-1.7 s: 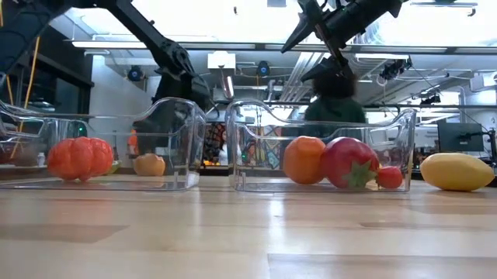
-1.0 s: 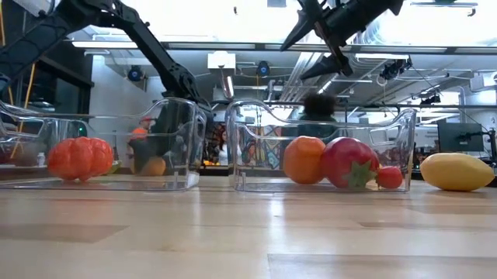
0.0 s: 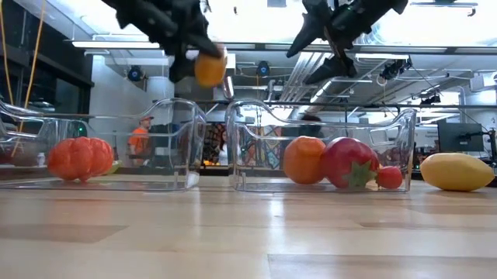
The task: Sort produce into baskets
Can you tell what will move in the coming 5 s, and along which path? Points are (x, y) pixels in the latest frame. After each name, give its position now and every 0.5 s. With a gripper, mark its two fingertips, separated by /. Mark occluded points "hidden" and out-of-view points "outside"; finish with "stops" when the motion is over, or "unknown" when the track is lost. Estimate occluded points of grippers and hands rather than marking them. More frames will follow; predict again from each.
orange-brown potato: (210, 67) (173, 75) (136, 83) (126, 91) (125, 145) (141, 162) (145, 163) stops
small yellow lemon: hidden hidden hidden hidden hidden hidden hidden hidden (362, 149) (302, 88) (269, 68)
robot's left gripper: (214, 81)/(219, 62) (233, 64)/(236, 36) (139, 101)/(142, 75) (131, 111)/(133, 87) (155, 96)/(161, 57) (188, 63)/(203, 35) (187, 63)/(203, 33) (187, 63)/(202, 33) (187, 63)/(202, 36) (185, 73)/(204, 52) (189, 89)/(209, 70)
robot's right gripper: (287, 58)/(305, 83) (296, 32)/(311, 59) (293, 35)/(309, 62) (292, 34)/(308, 61) (295, 27)/(311, 52) (358, 135)/(389, 143) (361, 149)/(390, 156) (364, 166)/(392, 170) (368, 153)/(378, 154) (295, 80)/(302, 91) (258, 52)/(261, 68)

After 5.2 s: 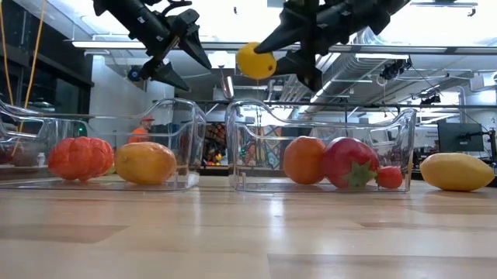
small yellow lemon: (256, 60) (260, 99) (263, 137) (266, 168) (263, 168) (264, 169) (264, 169) (264, 169) hidden hidden hidden
pale yellow mango: (457, 171) (457, 171) (457, 171) (457, 171) (457, 171) (446, 159) (383, 105) (288, 84) (272, 166) stops
robot's left gripper: (189, 89)/(209, 70) (189, 89)/(209, 70) (189, 89)/(209, 70) (189, 89)/(209, 70) (189, 89)/(209, 71) (188, 89)/(209, 71) (194, 85)/(211, 62) (204, 70)/(212, 32) (203, 23)/outside (32, 14)/outside outside
robot's right gripper: (258, 57)/(262, 73) (266, 70)/(272, 89) (268, 48)/(278, 87) (371, 84)/(382, 101) (455, 143)/(462, 152) (455, 177)/(463, 180) (385, 87)/(391, 95) (295, 38)/(305, 67) (283, 36)/(288, 71) (277, 38)/(283, 61) (279, 49)/(286, 68)

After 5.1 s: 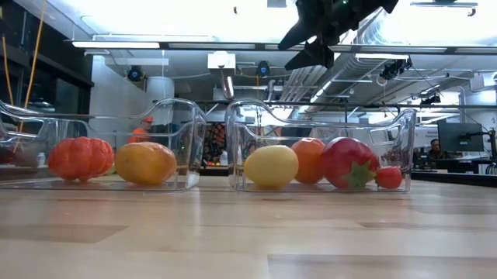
white garlic bulb: hidden hidden hidden hidden (76, 15) (149, 55) (162, 140) (151, 172) stops
long green gourd: (107, 167) (107, 167) (107, 167) (107, 167) (107, 167) (107, 167) (107, 167) (107, 167) (107, 167) (108, 167) (119, 162)
robot's left gripper: outside outside outside outside (122, 26)/(119, 7) (181, 62)/(183, 49) (128, 104)/(129, 88) (116, 118)/(135, 120) (91, 147)/(108, 157) (87, 157)/(103, 171) (94, 167)/(103, 175)

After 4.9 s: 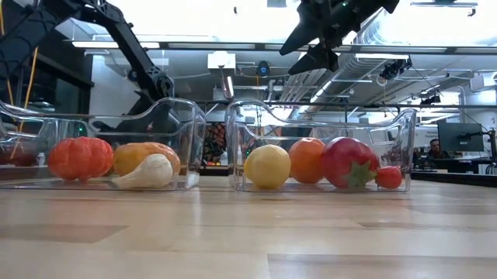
pale yellow mango: (267, 167) (267, 167) (267, 167) (267, 167) (267, 167) (267, 167) (267, 167) (267, 167) (267, 167) (268, 166) (280, 165)
long green gourd: (110, 167) (172, 129) (132, 24) (99, 27) (79, 97) (60, 167) stops
yellow-orange citrus fruit: hidden hidden hidden hidden hidden hidden hidden hidden hidden (395, 43) (258, 138)
robot's left gripper: (92, 166)/(103, 176) (169, 136)/(179, 134) (133, 38)/(129, 20) (107, 37)/(92, 19) (117, 60)/(114, 42) (165, 64)/(182, 14) (187, 3)/outside outside outside outside outside
robot's right gripper: (281, 55)/(290, 73) (281, 56)/(289, 73) (280, 55)/(290, 75) (278, 50)/(291, 73) (324, 19)/(329, 46) outside/(414, 30) outside outside outside (368, 29)/(395, 50) (275, 53)/(301, 77)

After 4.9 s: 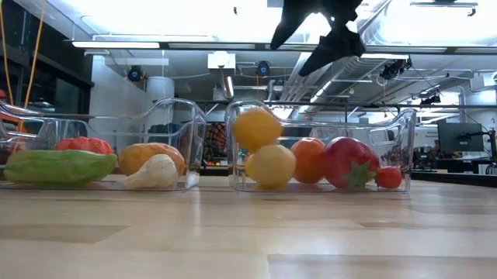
pale yellow mango: (273, 166) (302, 164) stops
yellow-orange citrus fruit: (257, 129) (260, 165) stops
robot's left gripper: outside (129, 5)/outside outside outside outside outside (46, 23)/outside (129, 56)/(137, 46) (117, 57)/(124, 44) (111, 80)/(133, 69) (144, 132)/(171, 121)
robot's right gripper: (274, 48)/(301, 74) (304, 47)/(326, 67) (316, 58)/(337, 71) (316, 58)/(337, 71) (315, 58)/(336, 71) (315, 58)/(336, 71) (314, 57)/(336, 71) stops

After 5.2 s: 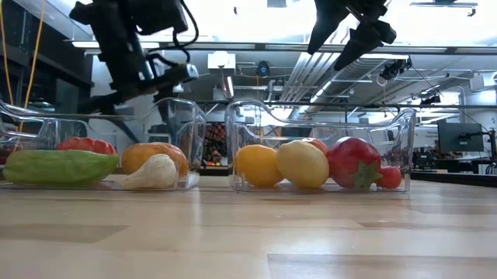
green lime: hidden hidden hidden (174, 107) (239, 57) (271, 84) (266, 148) (256, 167) stops
robot's left gripper: (145, 147)/(172, 138) (134, 160)/(162, 156) (139, 177)/(166, 174) (169, 119)/(186, 110) (243, 85)/(256, 65) (270, 73)/(280, 48) (266, 83)/(279, 53) (252, 100)/(265, 67) outside outside outside
robot's right gripper: (310, 55)/(336, 70) (309, 55)/(335, 70) (308, 54)/(333, 70) (308, 54)/(333, 69) (309, 50)/(333, 66) (327, 16)/(347, 40) (331, 19)/(352, 42) outside outside outside outside

